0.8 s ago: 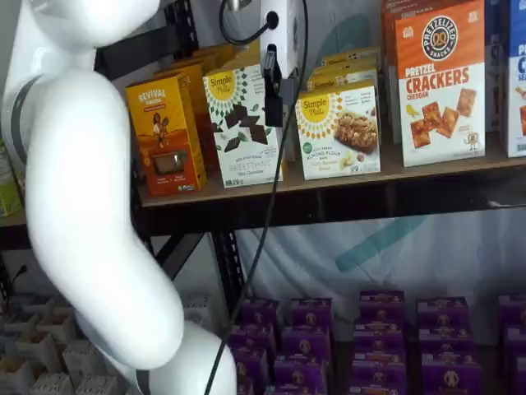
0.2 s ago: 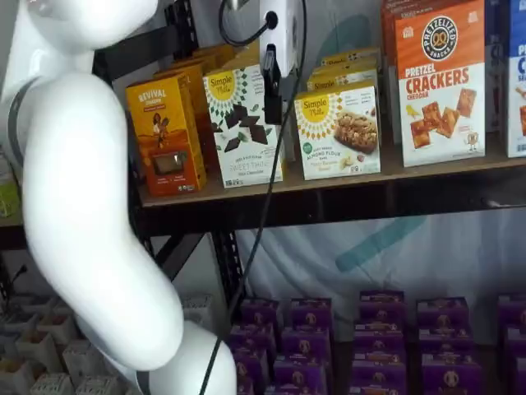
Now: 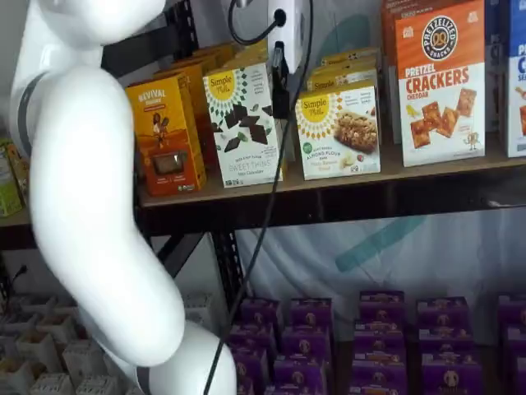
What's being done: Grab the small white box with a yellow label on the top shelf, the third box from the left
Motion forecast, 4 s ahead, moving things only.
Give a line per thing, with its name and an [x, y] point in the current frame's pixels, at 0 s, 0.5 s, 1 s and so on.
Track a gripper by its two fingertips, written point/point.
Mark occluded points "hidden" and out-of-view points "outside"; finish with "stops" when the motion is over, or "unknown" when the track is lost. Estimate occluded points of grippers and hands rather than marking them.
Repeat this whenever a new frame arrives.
gripper: [282, 116]/[293, 92] [305, 112]/[313, 88] [319, 117]/[325, 94] [318, 125]/[325, 105] [318, 127]/[324, 110] [318, 125]/[323, 110] [320, 124]/[323, 114] [320, 124]/[323, 115] [314, 122]/[317, 114]

